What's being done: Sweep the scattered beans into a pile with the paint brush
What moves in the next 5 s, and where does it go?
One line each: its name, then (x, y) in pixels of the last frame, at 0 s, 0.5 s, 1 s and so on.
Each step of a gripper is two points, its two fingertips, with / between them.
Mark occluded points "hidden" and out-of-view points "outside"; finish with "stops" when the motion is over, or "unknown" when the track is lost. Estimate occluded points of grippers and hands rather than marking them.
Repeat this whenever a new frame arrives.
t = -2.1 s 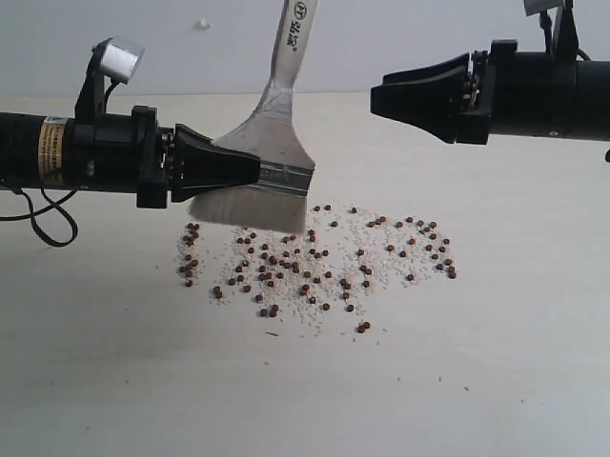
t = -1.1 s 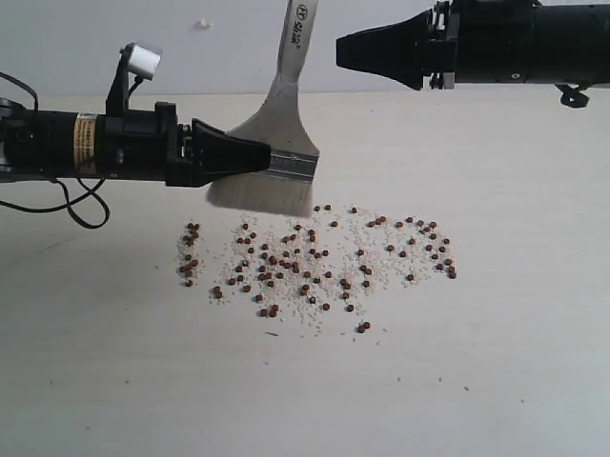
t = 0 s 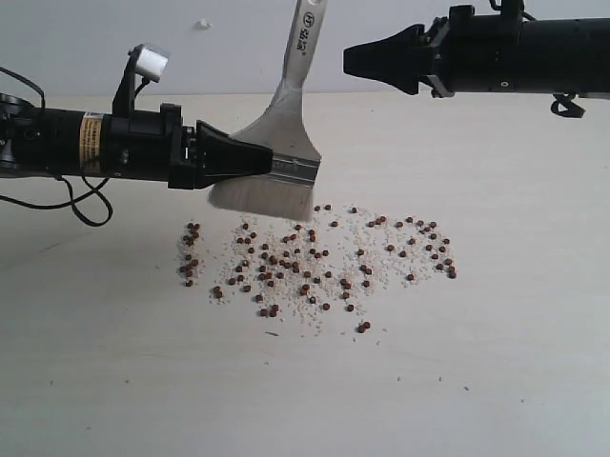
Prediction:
wooden paint brush: (280, 124) (281, 126) (281, 126) (280, 126) (277, 122) (274, 118) (274, 119) (274, 119) (274, 119) (275, 118) (285, 113)
robot's left gripper: (274, 155)/(276, 158) (274, 158)/(276, 162) (274, 159)/(276, 163) (274, 156)/(276, 160) (275, 155)/(277, 158) (271, 149)/(273, 152) (270, 149)/(273, 152) (270, 149)/(273, 152) (270, 149)/(273, 152) (271, 151)/(273, 155) (267, 140)/(277, 152)
robot's right gripper: (341, 64)/(365, 64) (334, 67)/(353, 68) (332, 66)/(347, 71) (333, 55)/(346, 75) (284, 82)/(300, 78) (307, 35)/(324, 33) (305, 47)/(320, 45) (264, 48)/(281, 40) (247, 29)/(264, 19) (252, 24)/(258, 19) (252, 26)/(255, 23)

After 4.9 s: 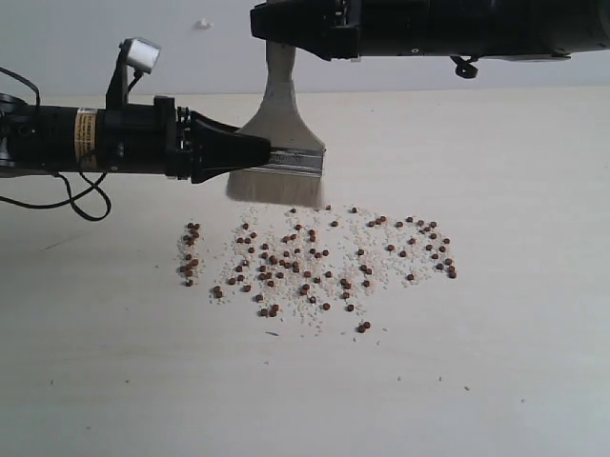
wooden paint brush: (279, 116) (310, 98) (388, 105) (471, 132) (560, 174) (604, 203) (608, 212) (554, 226) (585, 134) (529, 136) (527, 143)
robot's left gripper: (268, 141)/(276, 152) (239, 135)/(249, 142) (195, 124)/(195, 124) (162, 86)/(162, 86) (121, 144)/(122, 144) (58, 215)/(58, 215) outside outside stops
robot's right gripper: (251, 25)/(254, 22) (285, 13)/(290, 11) outside (462, 33)/(472, 33) (547, 65)/(559, 64) outside outside (579, 91)/(590, 91) outside (479, 67)/(489, 65) (564, 26)/(576, 27)

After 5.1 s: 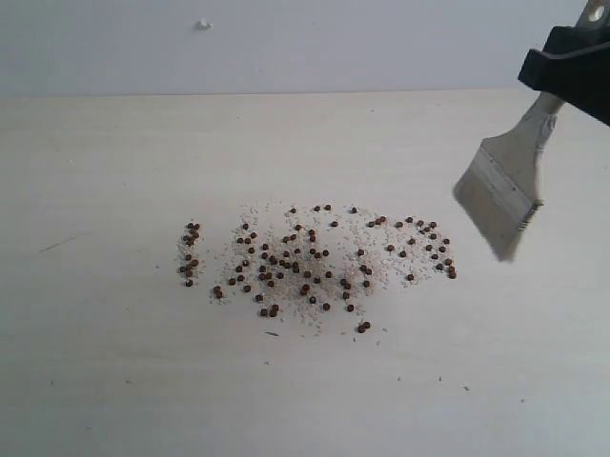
wooden paint brush: (526, 145) (358, 140) (247, 158) (159, 182) (182, 209) (238, 212) (270, 207) hidden hidden (174, 229) (215, 259)
brown beans and white grains: (313, 263) (313, 263) (313, 263) (313, 263) (313, 263) (326, 263) (337, 263) (339, 263) (339, 263) (339, 263) (344, 263)
robot's right gripper: (548, 36)/(561, 37) (388, 47)/(398, 51) (237, 69)/(248, 74) (187, 106)/(198, 111) (205, 136)/(216, 139) (265, 140)/(275, 143) (296, 139)/(307, 141) (292, 134)/(303, 136) (253, 68)/(265, 70) (161, 155)/(173, 156) (226, 174)/(238, 174)

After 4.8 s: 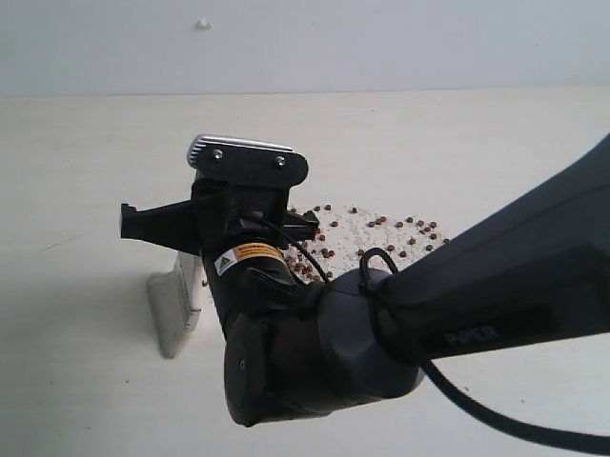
wooden paint brush: (189, 265) (254, 250) (281, 227) (275, 164) (248, 155) hidden hidden (323, 158) (303, 160) (297, 197) (334, 179)
brown beans and white grains: (339, 263) (352, 263) (356, 263) (356, 263) (356, 263) (359, 263) (362, 263) (363, 264) stops
robot's right gripper: (200, 178)/(212, 179) (265, 162)/(276, 161) (278, 150)/(290, 148) (268, 70)/(282, 70) (282, 89)/(291, 94) (279, 96)/(288, 99) (334, 104)/(344, 106) (340, 64)/(350, 66) (280, 69)/(291, 71) (293, 126)/(304, 126) (321, 120)/(332, 120)

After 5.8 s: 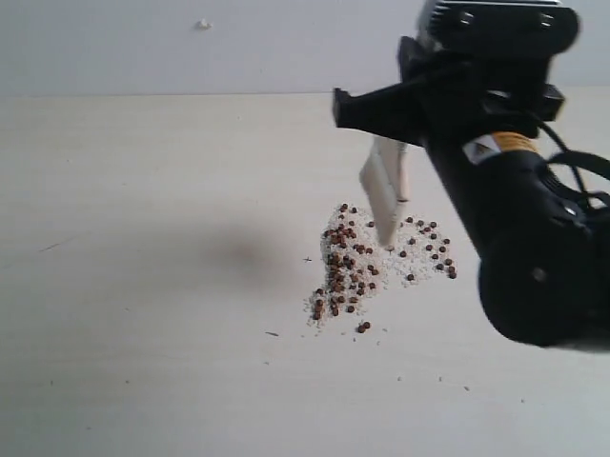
wooden paint brush: (393, 151) (471, 171) (528, 190) (499, 205) (466, 212) (430, 205) (402, 204) (394, 204) (401, 185) (437, 170) (420, 178)
brown beans and white grains: (371, 263) (371, 263) (371, 263) (371, 263) (368, 263) (360, 263) (351, 264) (346, 265) stops
robot's right gripper: (401, 47)/(414, 46) (506, 111)/(521, 111) (542, 81)/(557, 80) (492, 123)/(504, 122) (464, 130)/(476, 130) (431, 120)/(442, 120) (411, 123)/(421, 125) (406, 123)/(416, 125) (409, 107)/(419, 108) (445, 82)/(456, 82) (415, 89)/(426, 88)

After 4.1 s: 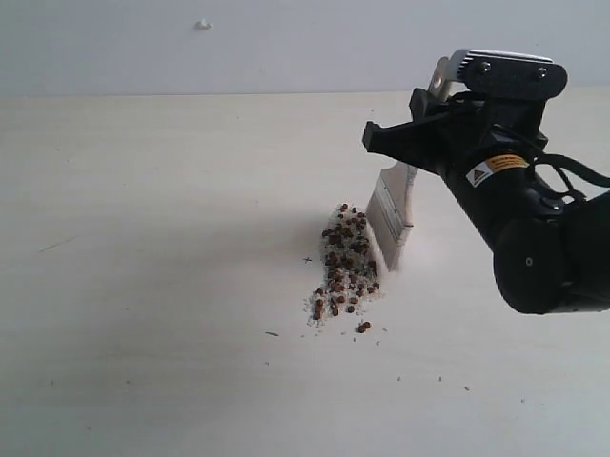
wooden paint brush: (402, 181) (445, 168) (412, 178) (378, 177) (375, 172) (398, 146) (374, 157) (331, 218) (334, 264) (353, 242) (359, 222)
robot's right gripper: (411, 97)/(422, 98) (451, 80)/(463, 80) (407, 90)/(417, 89) (369, 94)/(379, 93) (363, 94)/(373, 93) (402, 54)/(414, 54) (386, 38)/(398, 35) (307, 130)/(313, 124) (316, 187)/(322, 184) (340, 160)/(347, 156) (351, 144)/(359, 141)

